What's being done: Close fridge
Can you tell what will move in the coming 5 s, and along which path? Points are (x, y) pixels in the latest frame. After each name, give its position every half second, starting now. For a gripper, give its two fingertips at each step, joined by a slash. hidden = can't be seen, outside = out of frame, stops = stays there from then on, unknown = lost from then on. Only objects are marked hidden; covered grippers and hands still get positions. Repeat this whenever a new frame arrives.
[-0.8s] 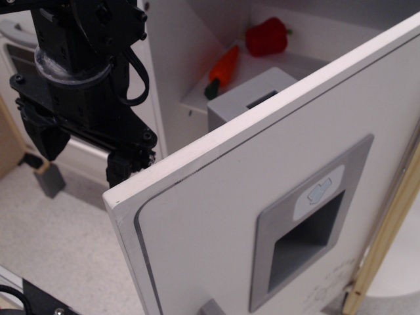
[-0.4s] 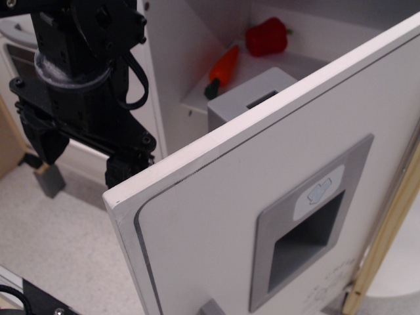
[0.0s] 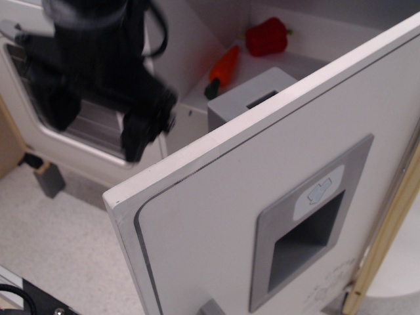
white toy fridge door: (278, 209) (278, 209) (278, 209) (277, 207) (265, 189) (251, 165) (249, 159) (249, 159) (249, 158) (250, 149) (254, 135)
black robot gripper: (60, 130)/(132, 161) (76, 102)/(152, 143) (83, 99)/(163, 146) (99, 116)/(184, 166) (99, 95)/(183, 138) (89, 60)/(172, 93) (81, 62)/(170, 98) (84, 112)/(172, 151) (94, 165)/(172, 193) (105, 171)/(175, 189) (117, 149)/(183, 160)

